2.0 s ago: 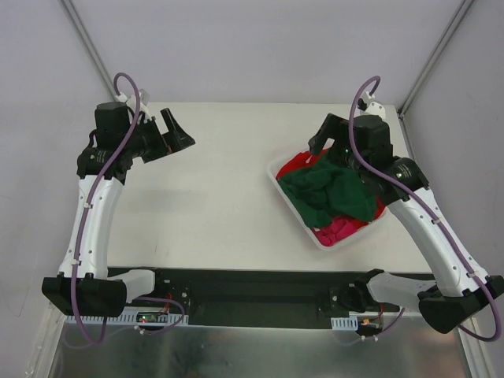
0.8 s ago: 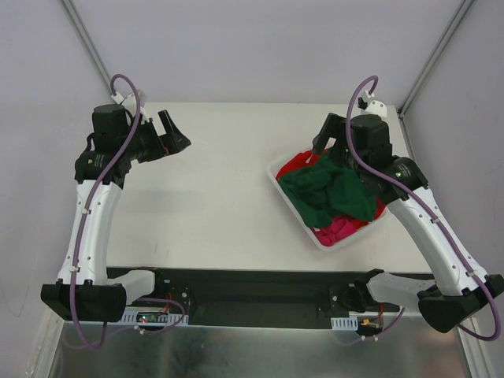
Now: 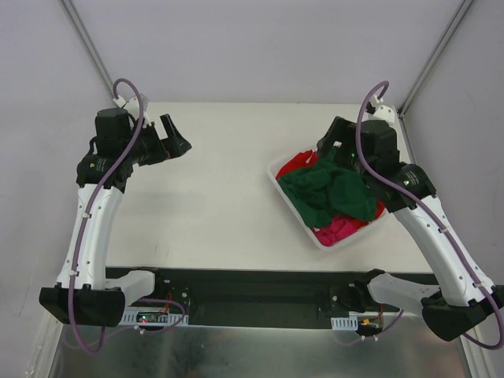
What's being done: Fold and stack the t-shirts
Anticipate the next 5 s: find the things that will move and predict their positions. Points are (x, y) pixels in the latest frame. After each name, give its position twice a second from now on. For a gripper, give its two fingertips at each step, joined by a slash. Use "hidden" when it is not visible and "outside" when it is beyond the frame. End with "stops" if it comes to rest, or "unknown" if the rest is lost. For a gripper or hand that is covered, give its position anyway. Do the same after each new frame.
white plastic basket: (329, 195) (329, 195) (329, 195) (329, 195) (329, 195) (329, 195) (329, 195) (329, 195) (329, 195) (305, 189) (276, 183)
green t-shirt: (328, 189) (328, 189) (328, 189) (328, 189) (328, 189) (328, 189) (328, 189) (328, 189) (328, 189) (304, 183) (276, 177)
red t-shirt: (330, 185) (330, 185) (330, 185) (330, 185) (330, 185) (330, 185) (330, 185) (330, 185) (330, 185) (304, 179) (275, 173)
pink t-shirt: (332, 226) (332, 226) (332, 226) (332, 226) (332, 226) (332, 226) (332, 226) (332, 226) (332, 226) (311, 218) (288, 209)
robot's left gripper: (165, 151)/(191, 144) (197, 172)/(220, 166) (198, 169)/(222, 163) (195, 166)/(219, 162) (194, 171)/(217, 166) (224, 169)/(246, 161) (248, 169)/(268, 162) (256, 174)/(274, 167) (261, 178)/(277, 171) (267, 175)/(278, 169) (268, 173)/(270, 172)
robot's right gripper: (320, 142)/(349, 152) (351, 172)/(379, 188) (344, 172)/(371, 186) (332, 166)/(358, 177) (338, 168)/(364, 183) (337, 164)/(362, 180) (334, 166)/(359, 181) (334, 168)/(360, 183) (337, 168)/(363, 183) (343, 169)/(371, 183) (346, 173)/(376, 185)

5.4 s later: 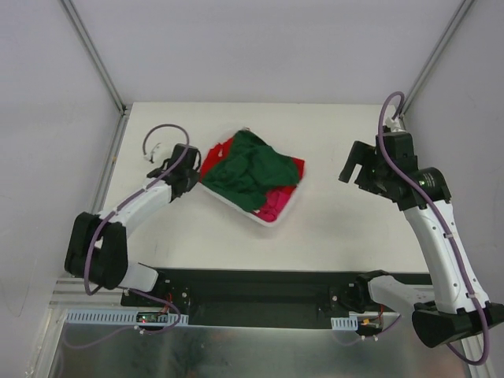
white plastic basket: (251, 177) (187, 148) (165, 126) (160, 120) stops
green t-shirt: (250, 171) (185, 144) (164, 121) (159, 114) stops
red t-shirt: (249, 167) (184, 141) (162, 119) (156, 112) stops
pink t-shirt: (267, 202) (210, 161) (187, 138) (182, 131) (180, 128) stops
robot's left gripper: (190, 179)/(192, 177) (131, 178)/(132, 175) (113, 148)/(114, 145) (110, 141)/(111, 138) (110, 140)/(110, 137) (105, 148)/(110, 130) (112, 141)/(125, 116) (139, 167)/(161, 150) (141, 150)/(165, 134) (141, 139)/(158, 119) (141, 152)/(161, 134)
robot's right gripper: (342, 175)/(372, 186) (337, 173)/(366, 184) (335, 161)/(364, 171) (332, 150)/(361, 160) (333, 147)/(362, 156) (323, 143)/(352, 149) (314, 142)/(341, 147) (310, 148)/(334, 155) (306, 148)/(330, 157) (295, 137)/(318, 146) (303, 140)/(327, 145)

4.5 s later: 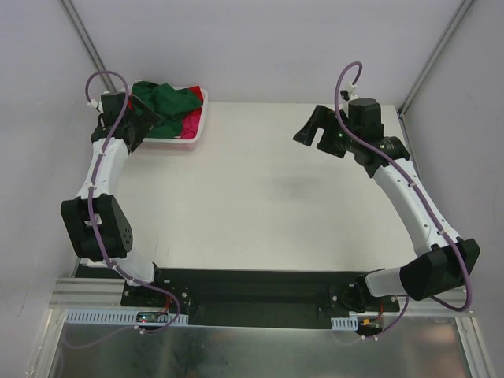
green t-shirt: (157, 110) (157, 110) (157, 110) (157, 110) (157, 110) (157, 110) (157, 110) (154, 104) (147, 87) (158, 82) (244, 134)
robot's left gripper: (141, 139)/(158, 119) (142, 154)/(162, 137) (157, 195)/(176, 179) (150, 177)/(169, 161) (134, 117)/(153, 102) (138, 116)/(154, 104) (147, 111)/(147, 110) (130, 73)/(130, 72) (103, 3)/(103, 3) outside (242, 30)/(242, 30)
robot's right gripper: (295, 137)/(318, 146) (304, 141)/(328, 146) (312, 163)/(337, 167) (312, 158)/(337, 166) (312, 149)/(337, 158) (310, 146)/(335, 154) (313, 143)/(339, 151) (309, 142)/(334, 150) (313, 147)/(338, 154) (319, 143)/(344, 153) (334, 146)/(361, 159)

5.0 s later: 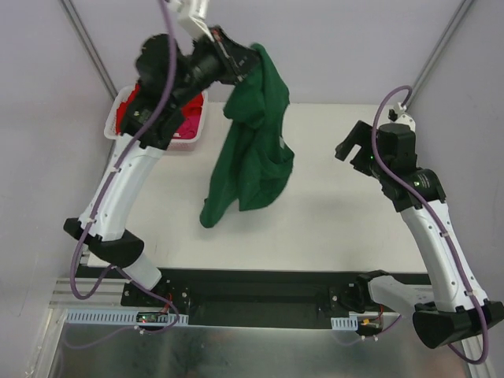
green t-shirt: (251, 139) (267, 180) (275, 199) (275, 199) (275, 199) (275, 199) (277, 198) (281, 197) (283, 197) (280, 193) (272, 178)
robot's left gripper: (259, 51)/(260, 51) (263, 163)/(264, 163) (257, 176)/(257, 175) (248, 173)/(264, 171) (215, 185)/(242, 182) (195, 227)/(214, 215) (203, 220)/(217, 211) (214, 205)/(224, 198) (204, 207)/(216, 198) (211, 197)/(216, 193) (190, 186)/(190, 185)
robot's right gripper: (339, 147)/(365, 161) (330, 176)/(357, 188) (314, 171)/(339, 178) (315, 171)/(340, 178) (305, 171)/(331, 178) (240, 173)/(262, 170) (256, 172)/(257, 172) (300, 141)/(301, 141) (322, 158)/(323, 158) (325, 164)/(325, 164) (319, 150)/(320, 150)

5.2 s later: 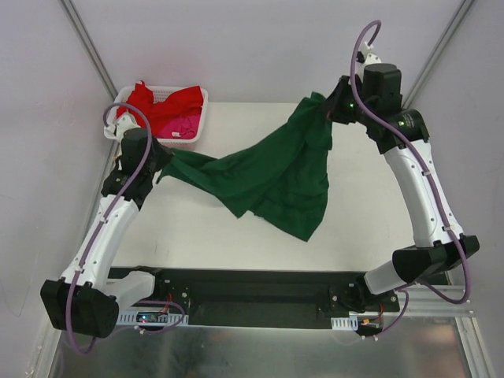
green t-shirt: (269, 171) (256, 161) (255, 183) (253, 200) (250, 201) (250, 201) (247, 200) (232, 202) stops
robot's left gripper: (166, 149)/(167, 149) (151, 140)/(151, 139) (171, 210)/(172, 210) (164, 230)/(181, 213) (159, 235)/(166, 223) (163, 222)/(166, 218) (158, 216)/(158, 216) (130, 198)/(130, 197) (134, 212)/(134, 211) stops
robot's right gripper: (320, 108)/(321, 108) (323, 116)/(323, 116) (317, 201)/(318, 201) (320, 196)/(320, 196) (326, 200)/(327, 200) (326, 201)/(327, 201) (325, 195)/(325, 195) (303, 170)/(304, 171) (293, 185)/(307, 188) (327, 213)/(350, 227) (323, 201)/(332, 205)

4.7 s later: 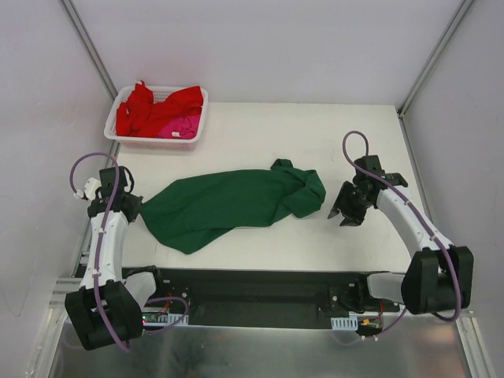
green t-shirt: (228, 203) (228, 203) (228, 203) (228, 203) (228, 203) (233, 191) (264, 143) (265, 160) (256, 200) (253, 177) (286, 182)
robot's left gripper: (135, 210)/(135, 209) (134, 208)/(134, 207) (134, 208)/(135, 208) (135, 210)/(135, 209) (135, 210)/(135, 209) (124, 177)/(124, 176) (84, 99)/(84, 98) (92, 104)/(92, 103) (146, 215)/(146, 215) (129, 191)/(129, 190) (121, 175)/(121, 175)
robot's right gripper: (330, 217)/(341, 223) (318, 205)/(328, 208) (317, 209)/(325, 212) (314, 202)/(321, 205) (320, 203)/(320, 203) (339, 170)/(339, 170) (388, 56)/(388, 56) (394, 53)/(395, 53) (357, 170)/(358, 170) (321, 115)/(321, 115) (419, 114)/(420, 114)

